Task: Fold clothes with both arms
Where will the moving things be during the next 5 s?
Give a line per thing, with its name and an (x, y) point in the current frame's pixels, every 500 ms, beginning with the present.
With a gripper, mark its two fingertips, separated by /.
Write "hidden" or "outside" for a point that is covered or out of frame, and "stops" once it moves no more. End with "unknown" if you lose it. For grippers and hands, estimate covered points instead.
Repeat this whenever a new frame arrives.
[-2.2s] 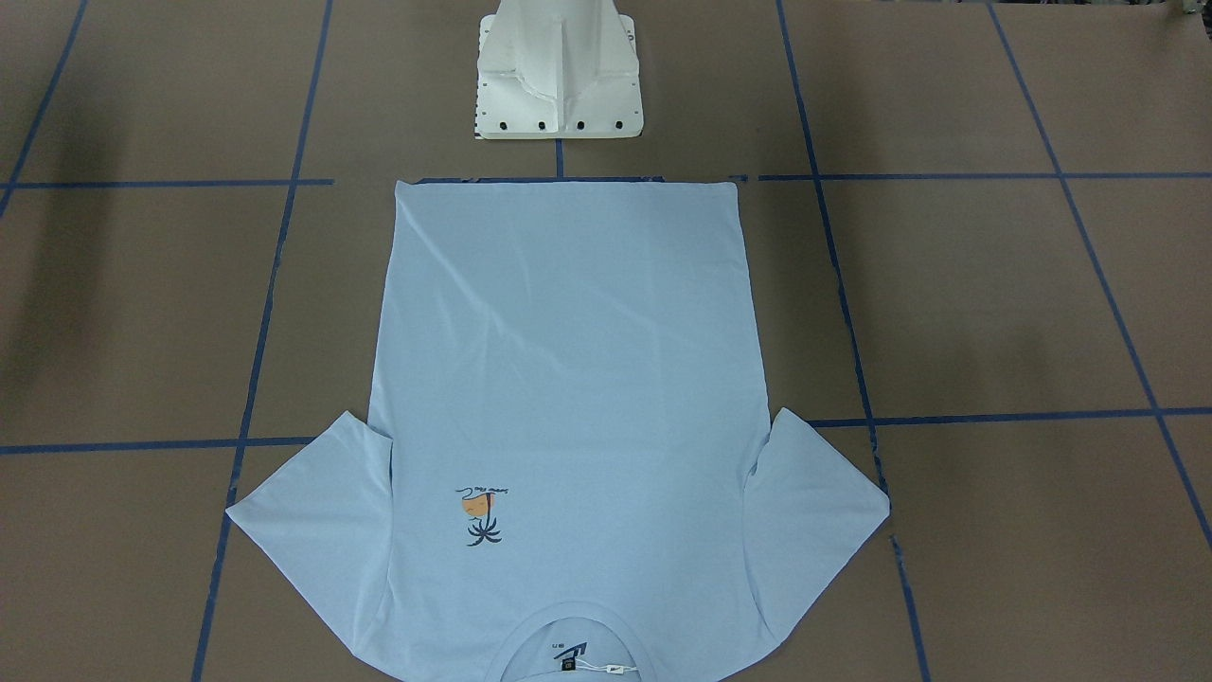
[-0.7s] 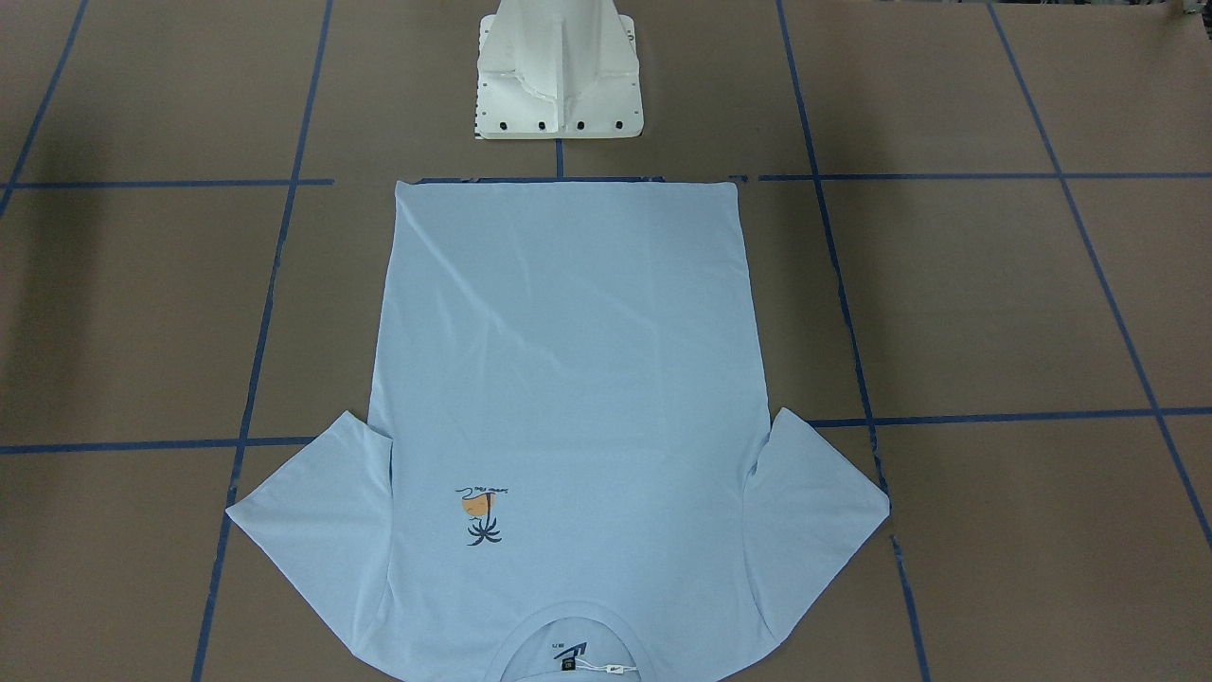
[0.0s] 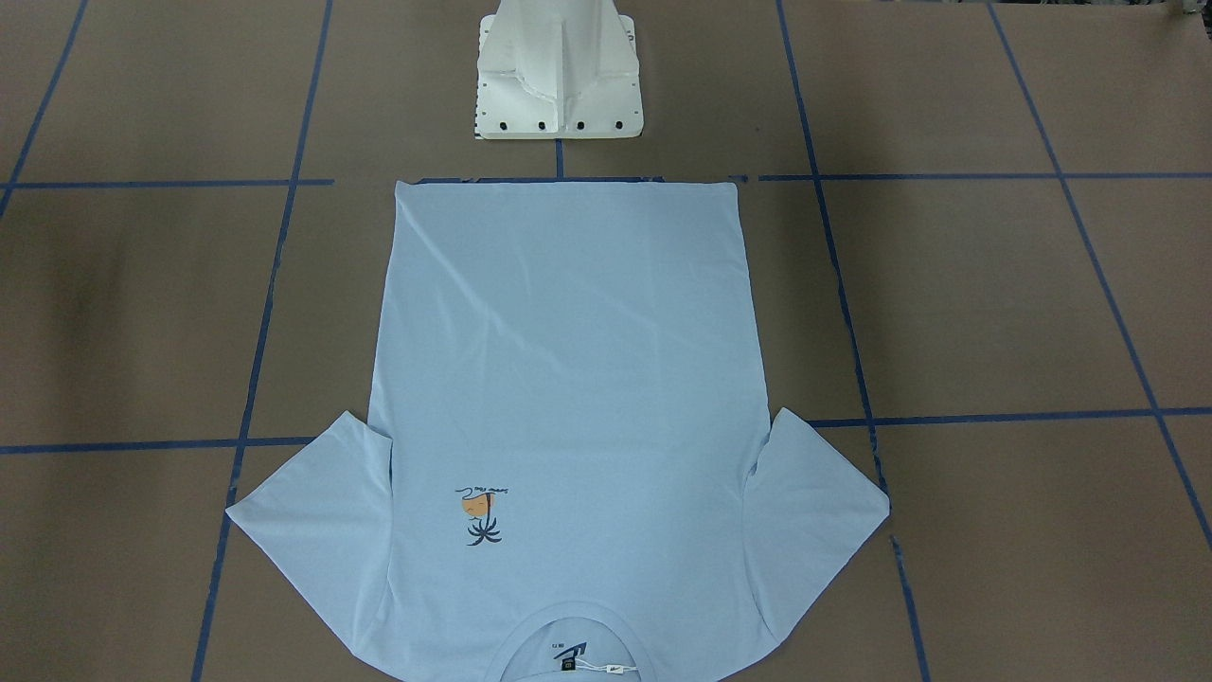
robot's left gripper: outside outside outside outside outside outside outside outside outside outside outside/(1130, 420)
robot's right gripper: outside (184, 473)/(112, 480) (244, 510)/(190, 515) (254, 510)/(213, 514) (236, 514)/(236, 514) (277, 523)/(277, 523) (415, 511)/(415, 510) (473, 498)/(472, 498) (498, 511)/(437, 507) (341, 557)/(241, 562) (27, 576)/outside

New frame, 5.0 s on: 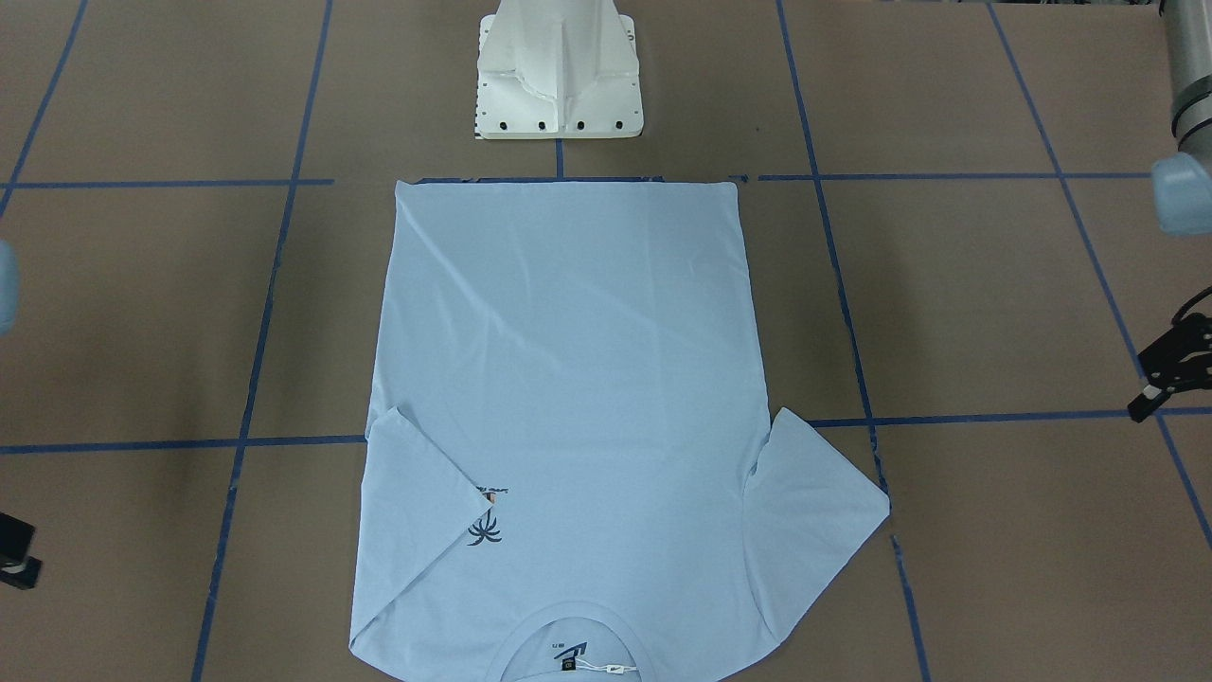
robot's left gripper: outside/(1139, 414) (1075, 513)/(1010, 497) (970, 533)/(919, 525) (915, 519)/(872, 513) (899, 514)/(863, 509) (891, 513)/(865, 509) (866, 512)/(865, 512) (784, 499)/(783, 499) (692, 487)/(691, 487) (685, 493)/(675, 493) (691, 471)/(629, 466)
robot's right gripper: (46, 577)/outside outside outside outside outside outside outside outside outside outside (33, 474)/outside

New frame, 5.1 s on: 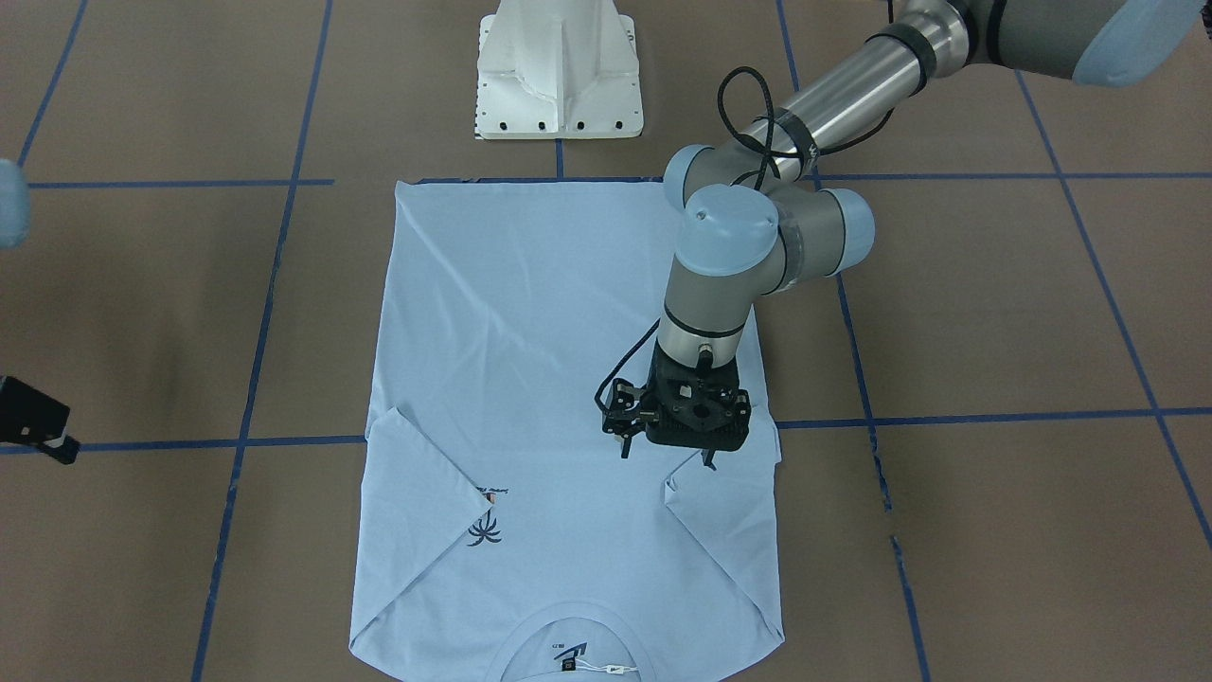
robot's left gripper: (698, 461)/(629, 454) (724, 384)/(652, 368) (738, 281)/(673, 261) (752, 220)/(697, 211) (757, 209)/(711, 204) (749, 206)/(712, 202) (739, 199)/(707, 195) (728, 196)/(713, 195) (716, 191)/(715, 191) stops
robot's right gripper: (71, 455)/outside (254, 315)/(179, 315) (365, 196)/(308, 188) (394, 170)/(341, 162) (395, 169)/(343, 161) (395, 169)/(343, 161) (396, 169)/(343, 161) (396, 169)/(343, 161) (394, 171)/(346, 162) (398, 174)/(357, 162) (405, 179)/(368, 169)

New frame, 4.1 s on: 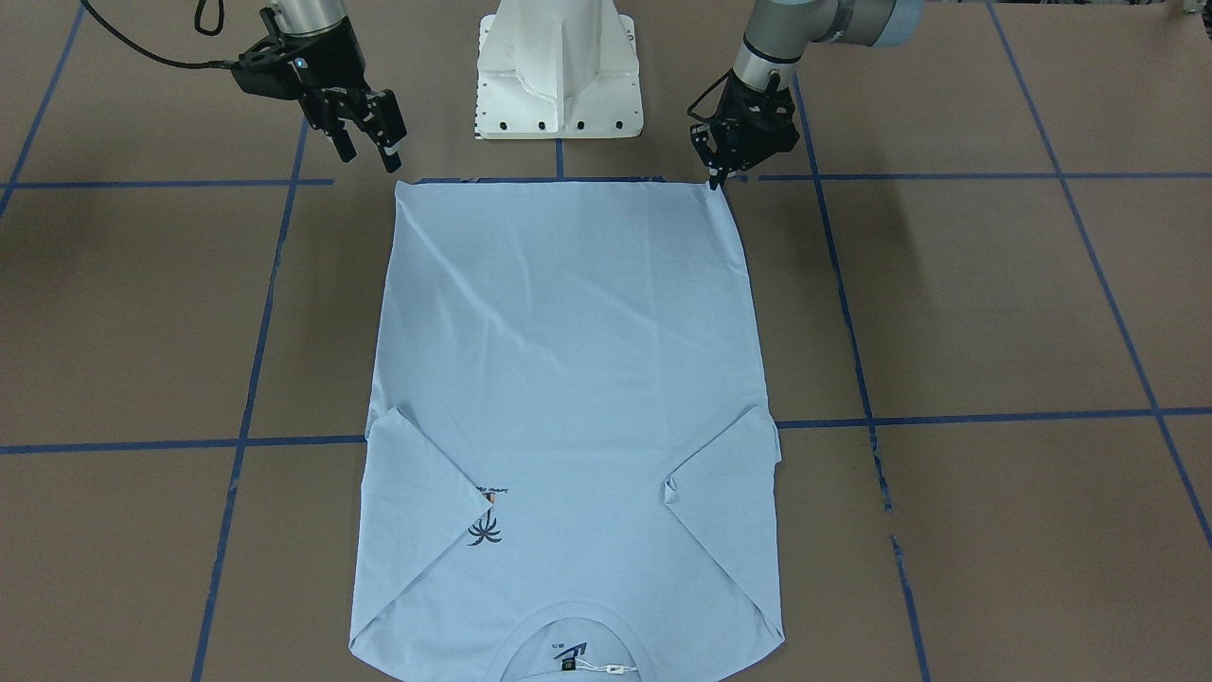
light blue T-shirt: (568, 441) (568, 441) (568, 441) (568, 441) (568, 441) (563, 412) (555, 361) (547, 310) (545, 330) (544, 365) (544, 398)
robot's left gripper: (713, 189)/(713, 189) (709, 183)/(708, 183) (712, 189)/(711, 189) (712, 189)/(711, 189) (712, 189)/(712, 189) (712, 189)/(712, 189) (710, 173)/(709, 173) (713, 60)/(713, 59) (714, 74)/(713, 74) (746, 212)/(745, 212) (761, 337)/(760, 337)
robot's right gripper: (395, 170)/(350, 160) (399, 176)/(358, 165) (412, 180)/(377, 170) (418, 187)/(395, 180) (414, 191)/(394, 185) (400, 188)/(399, 188) (396, 156)/(396, 156) (373, 52)/(372, 52) (356, 88)/(355, 87) (324, 178)/(323, 178) (316, 282)/(315, 282)

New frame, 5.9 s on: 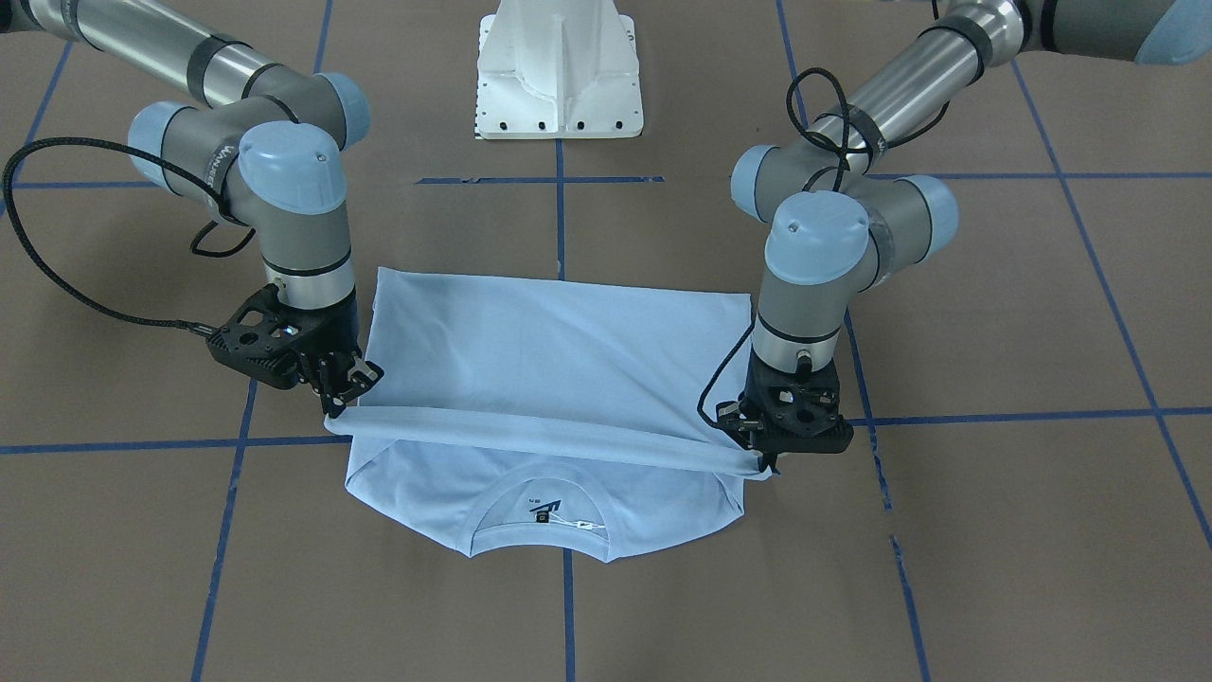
light blue T-shirt: (555, 409) (555, 409) (555, 409) (555, 409) (555, 409) (555, 409) (555, 409) (555, 409) (566, 415) (605, 435) (644, 455)
robot's left gripper: (765, 466)/(764, 466) (759, 474)/(758, 474) (761, 473)/(753, 472) (791, 474)/(724, 465) (812, 420)/(740, 402) (785, 323)/(724, 307) (757, 312)/(724, 305) (757, 314)/(728, 308) (743, 311)/(736, 310) (742, 310)/(741, 310) (853, 424)/(852, 423)
robot's right gripper: (336, 412)/(335, 411) (340, 418)/(340, 418) (345, 420)/(343, 420) (344, 442)/(301, 427) (323, 449)/(246, 431) stops

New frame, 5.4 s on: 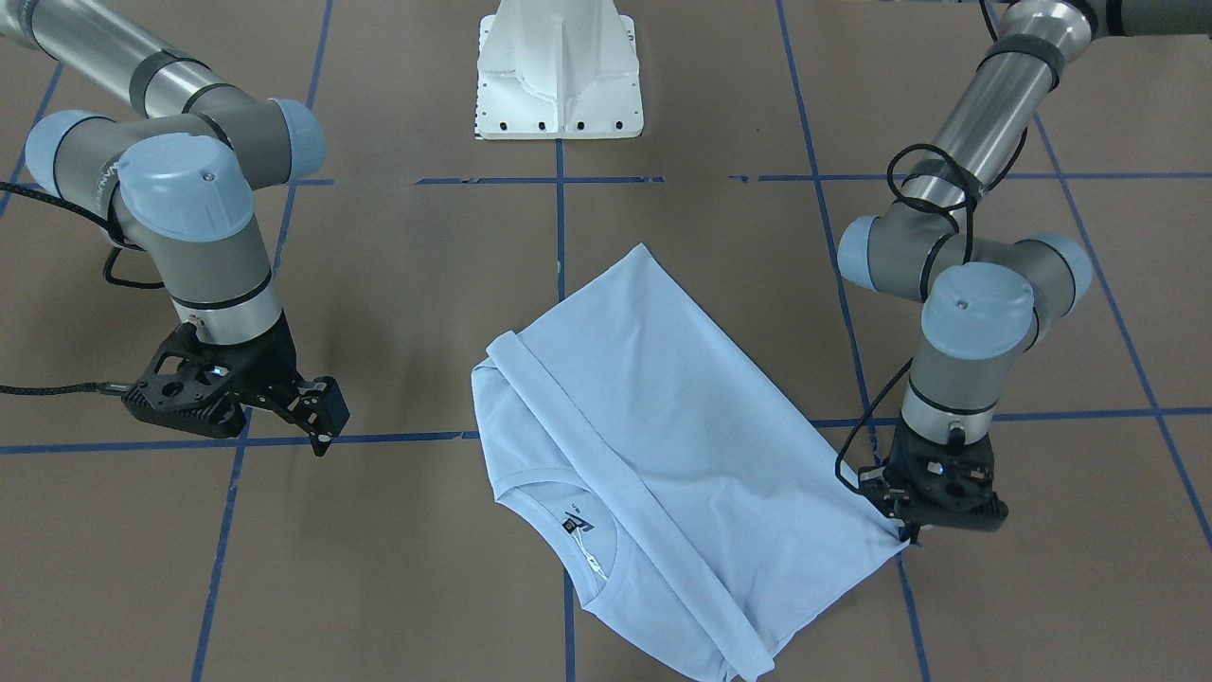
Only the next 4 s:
light blue T-shirt: (674, 470) (698, 502) (701, 506) (701, 506) (701, 506) (701, 506) (699, 505) stops
robot's left gripper: (906, 537)/(905, 537) (935, 611)/(934, 610) (974, 609)/(919, 596) (992, 590)/(904, 567) stops
robot's right gripper: (321, 449)/(243, 432) (328, 445)/(251, 428) (398, 433)/(325, 413) (487, 425)/(429, 403) (536, 415)/(487, 397) (549, 397)/(509, 383) (543, 395)/(509, 382) (526, 391)/(524, 390) (493, 375)/(491, 375)

